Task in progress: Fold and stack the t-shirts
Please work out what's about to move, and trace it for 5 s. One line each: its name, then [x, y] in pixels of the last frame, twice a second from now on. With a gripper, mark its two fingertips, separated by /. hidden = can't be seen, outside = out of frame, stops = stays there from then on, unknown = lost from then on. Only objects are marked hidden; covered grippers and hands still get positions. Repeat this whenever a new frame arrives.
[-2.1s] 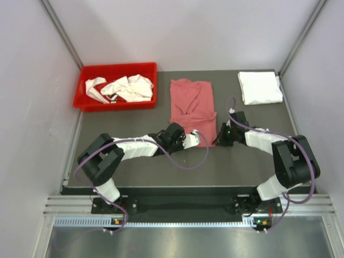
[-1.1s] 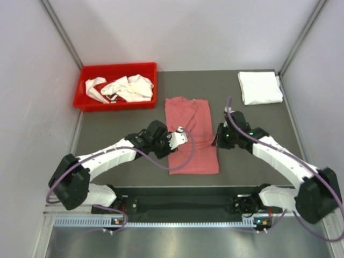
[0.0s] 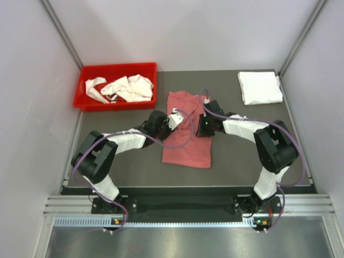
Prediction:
robot's left gripper: [165, 128]/[168, 133] [166, 120]/[171, 127] [165, 125]/[168, 131] [167, 130]/[167, 130] [166, 126]/[166, 126] [167, 126]/[167, 126] [162, 123]/[168, 127] [166, 147]/[171, 159] [170, 149]/[171, 160] stops
robot's right gripper: [197, 135]/[199, 135] [202, 123]/[205, 124] [208, 131]/[217, 133] [209, 135]/[210, 135] [208, 124]/[213, 125] [205, 125]/[205, 125] [189, 136]/[189, 136] [189, 131]/[189, 131] [191, 122]/[191, 122] [197, 128]/[197, 128] [194, 134]/[194, 134]

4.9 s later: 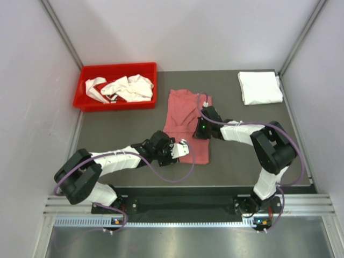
robot's left gripper: [168, 149]/[171, 160] [168, 149]/[171, 161] [168, 149]/[171, 161] [168, 149]/[171, 161] [168, 149]/[171, 161] [168, 149]/[171, 161] [168, 149]/[171, 161] [168, 149]/[171, 161] [168, 149]/[171, 161] [165, 149]/[168, 165] [161, 131]/[167, 142]
robot's right gripper: [194, 136]/[194, 136] [196, 121]/[196, 121] [206, 116]/[206, 116] [204, 138]/[204, 138] [202, 118]/[202, 118] [209, 128]/[213, 128] [205, 134]/[207, 134] [203, 124]/[206, 124] [207, 125]/[207, 125] [208, 122]/[217, 123] [204, 132]/[214, 132]

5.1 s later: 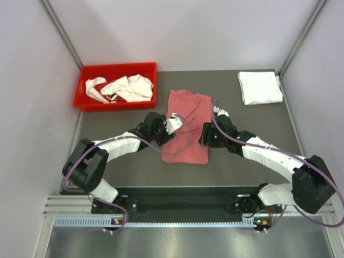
robot's left gripper: [161, 127]/[167, 138] [162, 126]/[167, 134] [163, 126]/[166, 130] [164, 121]/[164, 121] [161, 117]/[167, 123] [159, 107]/[168, 114] [163, 120]/[169, 129] [164, 153]/[165, 165] [164, 161]/[164, 161] [164, 155]/[165, 165] [168, 151]/[169, 161]
robot's right gripper: [200, 140]/[210, 141] [203, 159]/[213, 161] [204, 163]/[206, 163] [209, 163]/[209, 163] [210, 163]/[210, 164] [208, 163]/[215, 165] [212, 140]/[219, 142] [208, 126]/[210, 127] [208, 124]/[208, 124] [208, 121]/[217, 123] [215, 136]/[226, 138]

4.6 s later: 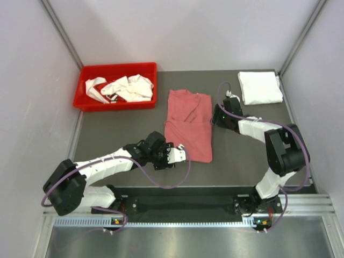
pink t-shirt: [189, 126] [189, 126] [188, 127] [184, 135] [180, 135] [179, 131] [180, 130] stops
robot's left gripper: [167, 154]/[168, 165] [169, 154]/[169, 157] [168, 157]/[168, 158] [160, 166]/[160, 167] [156, 141]/[156, 142] [157, 121]/[157, 122] [154, 112]/[159, 116] [153, 108]/[158, 113] [156, 120]/[159, 122] stops
robot's right gripper: [212, 121]/[222, 124] [212, 154]/[223, 156] [207, 159]/[208, 159] [206, 170]/[206, 170] [206, 139]/[207, 139] [203, 122]/[203, 122] [203, 113]/[210, 118] [199, 111]/[205, 112] [190, 114]/[190, 114] [196, 110]/[201, 112] [196, 109]/[197, 110]

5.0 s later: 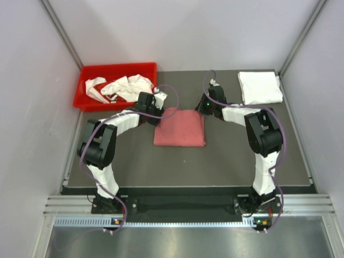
pink t-shirt: [180, 128] [182, 129] [183, 130] [183, 130] [185, 126] [193, 118] [224, 100] [240, 92] [250, 87] [255, 84] [260, 85]
robot's left gripper: [154, 117]/[160, 121] [159, 121]/[159, 121] [159, 120]/[164, 123] [155, 115]/[164, 120] [151, 111]/[160, 117] [144, 110]/[153, 117] [140, 106]/[150, 113] [140, 110]/[150, 117] [140, 110]/[149, 117] [139, 111]/[149, 118] [138, 111]/[147, 118]
robot's right gripper: [196, 109]/[197, 110] [204, 112]/[205, 112] [205, 111]/[213, 114] [203, 123]/[215, 127] [201, 128]/[203, 129] [208, 108]/[208, 108] [241, 88]/[241, 88] [253, 77]/[253, 77] [261, 72]/[261, 71] [268, 67]/[269, 67] [278, 74]/[278, 74]

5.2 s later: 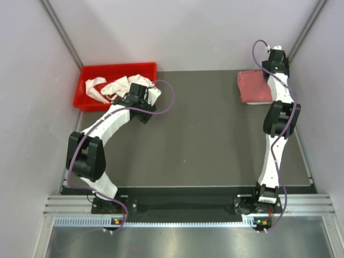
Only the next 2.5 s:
robot's left gripper: [137, 112]/[147, 119] [138, 113]/[147, 121] [136, 119]/[145, 126] [134, 118]/[144, 127] [120, 138]/[133, 143] [121, 138]/[134, 142]
robot's right gripper: [271, 78]/[285, 75] [272, 82]/[281, 82] [254, 93]/[254, 93] [250, 88]/[264, 91] [239, 114]/[257, 120] [230, 137]/[247, 142]

